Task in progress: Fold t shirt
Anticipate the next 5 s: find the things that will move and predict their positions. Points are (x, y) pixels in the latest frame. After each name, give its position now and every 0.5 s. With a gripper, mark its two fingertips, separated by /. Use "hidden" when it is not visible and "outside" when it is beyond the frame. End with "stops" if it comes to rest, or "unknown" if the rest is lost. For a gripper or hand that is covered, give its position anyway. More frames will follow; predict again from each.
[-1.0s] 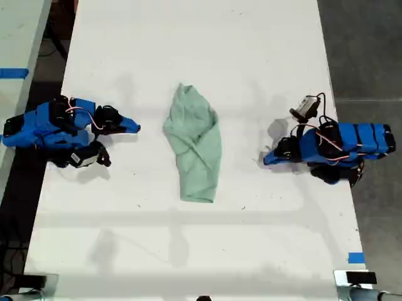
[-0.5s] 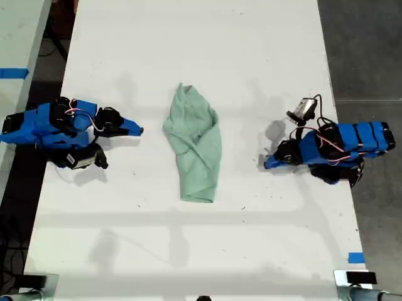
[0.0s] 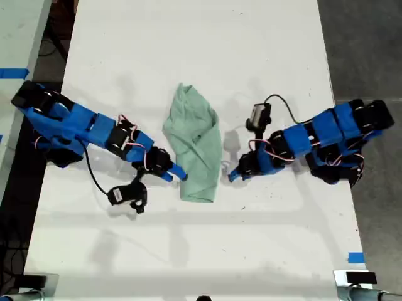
green t-shirt: (193, 143) (193, 143) (192, 153) (190, 162) (188, 170) (185, 174) (183, 178) (182, 180) (184, 171) (188, 158) (187, 153)
robot's left gripper: (177, 181)/(184, 180) (186, 189)/(190, 189) (186, 205)/(186, 205) (182, 180)/(182, 180) (179, 214)/(180, 214) (175, 233)/(175, 233) (175, 233)/(175, 233) (177, 236)/(178, 236) (176, 222)/(176, 222) (179, 120)/(191, 114) (123, 109)/(123, 109)
robot's right gripper: (237, 176)/(245, 177) (216, 184)/(229, 183) (213, 199)/(215, 199) (198, 163)/(200, 163) (197, 220)/(213, 213) (198, 215)/(207, 212) (207, 218)/(211, 216) (200, 222)/(216, 216) (192, 214)/(193, 213) (207, 111)/(223, 116) (267, 124)/(268, 124)

